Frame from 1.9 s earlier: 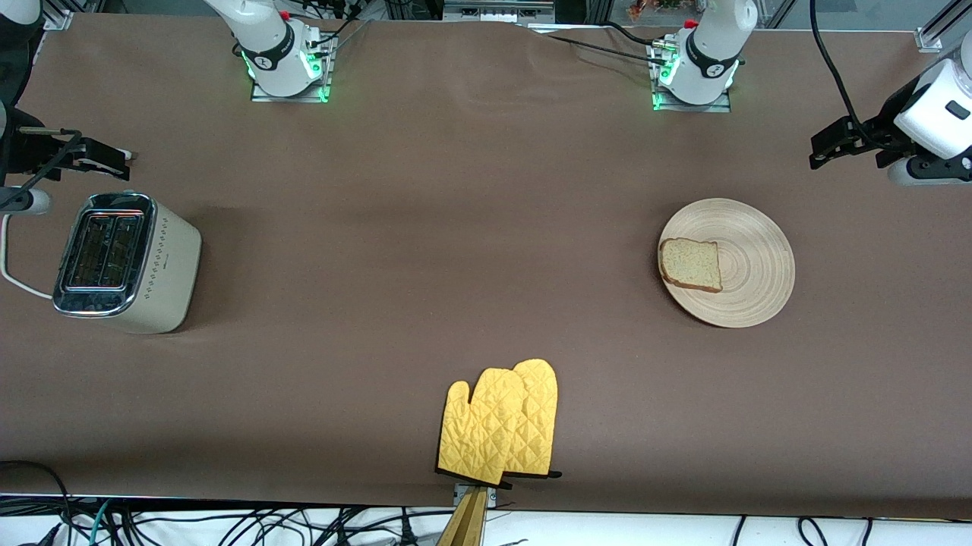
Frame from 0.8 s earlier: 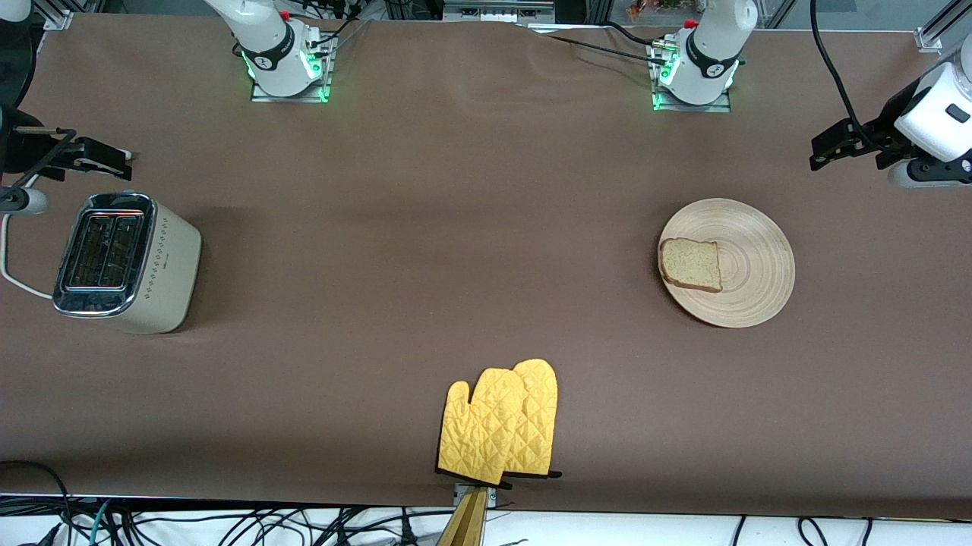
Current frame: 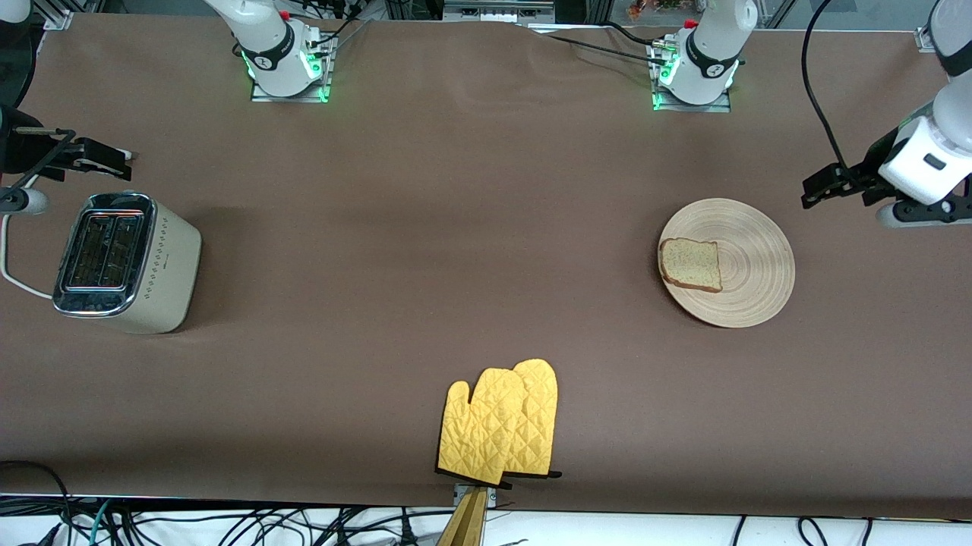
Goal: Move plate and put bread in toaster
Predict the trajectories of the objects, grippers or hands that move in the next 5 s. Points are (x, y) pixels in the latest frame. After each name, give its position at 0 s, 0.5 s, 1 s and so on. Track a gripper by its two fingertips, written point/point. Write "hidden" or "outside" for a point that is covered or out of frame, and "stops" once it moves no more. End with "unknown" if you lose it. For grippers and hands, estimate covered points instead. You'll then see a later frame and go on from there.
robot's left gripper: (806, 203)/(861, 200) (800, 233)/(850, 230) (815, 248)/(861, 247) (806, 257)/(843, 260) (798, 258)/(825, 271) (790, 258)/(812, 276) (780, 261)/(799, 279) (779, 256)/(794, 272) (772, 255)/(785, 265) (766, 256)/(775, 262) (760, 257)/(766, 261)

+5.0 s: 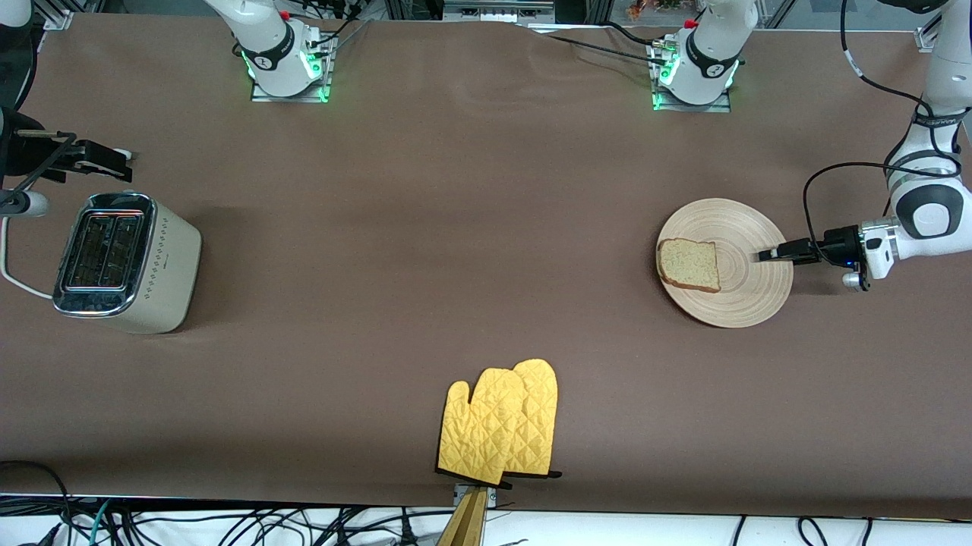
round wooden plate: (724, 262) (722, 262) (720, 262) (720, 263) (718, 264) (705, 269) (680, 275) (614, 278) (549, 280) (513, 282) (492, 283)
slice of bread: (690, 264) (687, 264) (685, 265) (685, 266) (683, 267) (670, 274) (642, 279) (579, 281) (516, 282) (481, 284) (461, 287)
robot's left gripper: (760, 257)/(767, 261) (758, 257)/(762, 260) (757, 256)/(759, 257) (757, 256)/(758, 257) (755, 257)/(756, 258) (746, 259)/(747, 260) (721, 265)/(722, 266) (670, 271)/(670, 272) (591, 272)/(592, 273) (557, 274)/(559, 275) (535, 275)/(537, 276)

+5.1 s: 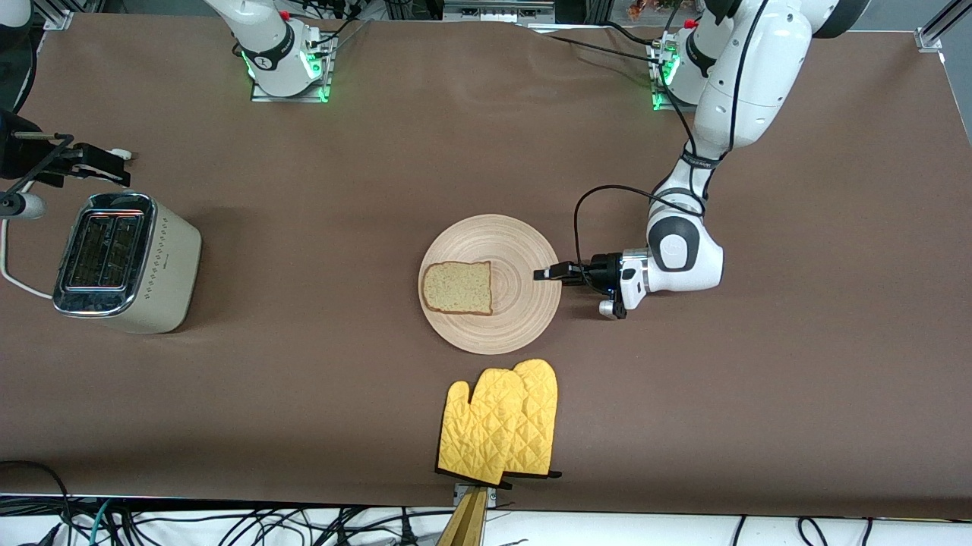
robot's left gripper: (535, 275)/(537, 276) (534, 279)/(535, 280) (535, 287)/(543, 290) (605, 298)/(616, 303) (715, 265)/(739, 269) (758, 239)/(798, 239) (767, 219)/(819, 211) (805, 193)/(863, 183) (809, 197)/(867, 187) (832, 200)/(889, 186) (822, 199)/(877, 186)
robot's right gripper: (65, 182)/(126, 181) (65, 182)/(126, 181) (65, 182)/(126, 182) (73, 195)/(132, 194) (99, 203)/(156, 202) (254, 261)/(303, 263) (332, 287)/(377, 290) (385, 293)/(427, 296) (404, 295)/(444, 298) (414, 300)/(454, 301) (421, 298)/(461, 299)

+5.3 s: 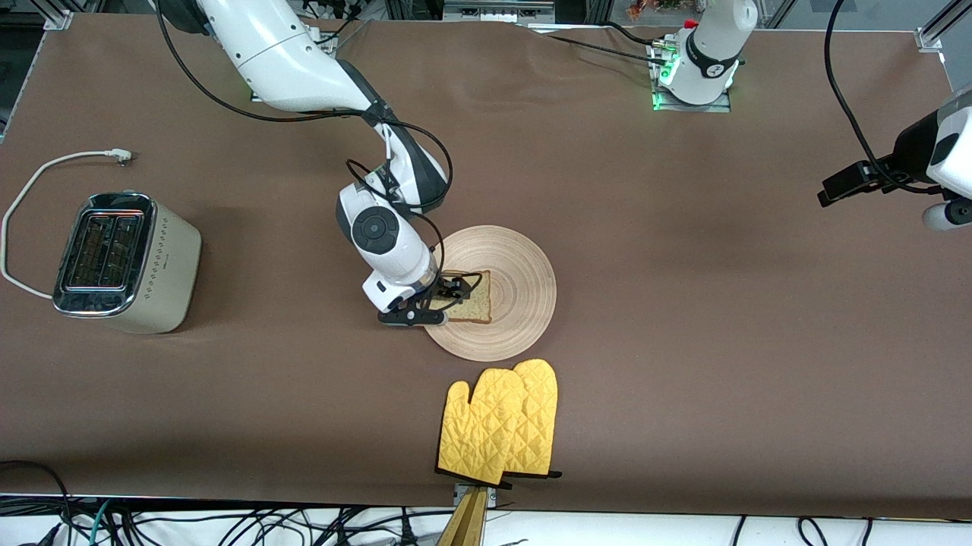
slice of bread: (457, 296) (462, 296) (467, 297) (472, 297) (423, 281) (371, 265) (305, 250) (191, 241) (85, 233) (70, 247) (77, 254)
robot's right gripper: (421, 299)/(461, 300) (428, 300)/(457, 301) (437, 301)/(448, 301) (445, 300)/(447, 300) (442, 299)/(444, 299) (393, 271)/(395, 271) (269, 242)/(271, 242) (116, 226)/(119, 226) (35, 222)/(38, 222) (13, 238)/(16, 238) (22, 243)/(25, 243)

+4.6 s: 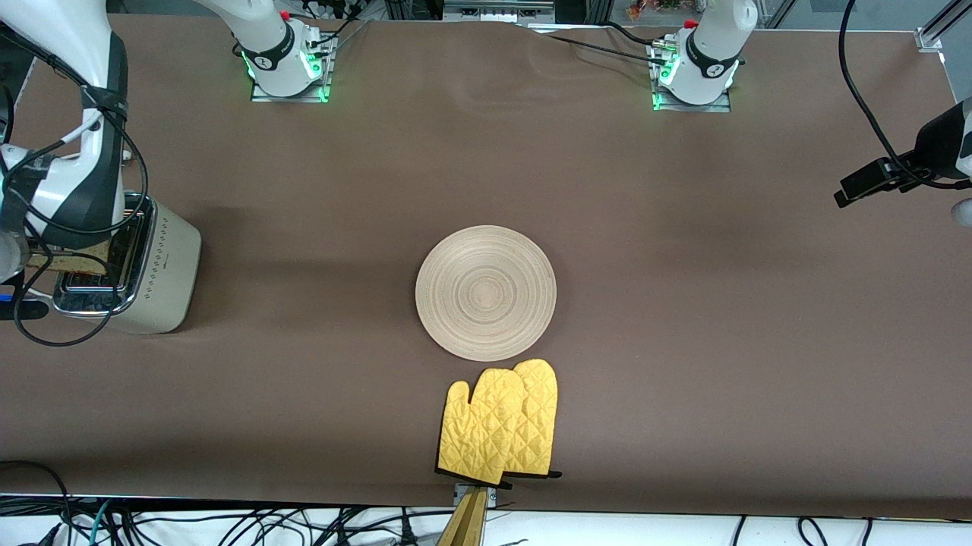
slice of bread: (71, 250) (80, 255) (88, 262) (96, 267) (100, 268) (100, 266) (100, 262) (102, 260) (105, 257) stops
robot's right gripper: (18, 241)/(21, 241) (23, 244)/(26, 244) (36, 254)/(39, 254) (49, 264)/(52, 264) (55, 274)/(58, 274) (56, 259)/(59, 259) (58, 249)/(61, 250) (63, 254)/(66, 254) (77, 260)/(80, 261) (98, 268)/(101, 268) (79, 269)/(119, 273)

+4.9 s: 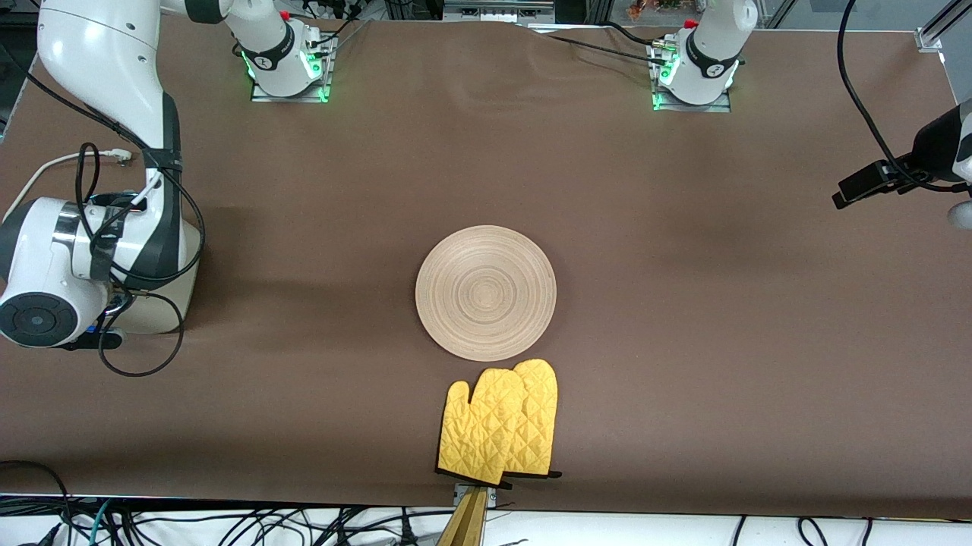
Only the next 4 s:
robot's right gripper: (86, 269)/(116, 271) (39, 261)/(105, 264) (15, 226)/(86, 230) (63, 221)/(125, 217) (103, 221)/(163, 212) (103, 210)/(162, 205) (63, 182)/(124, 187) (55, 177)/(116, 178) (55, 179)/(116, 180)

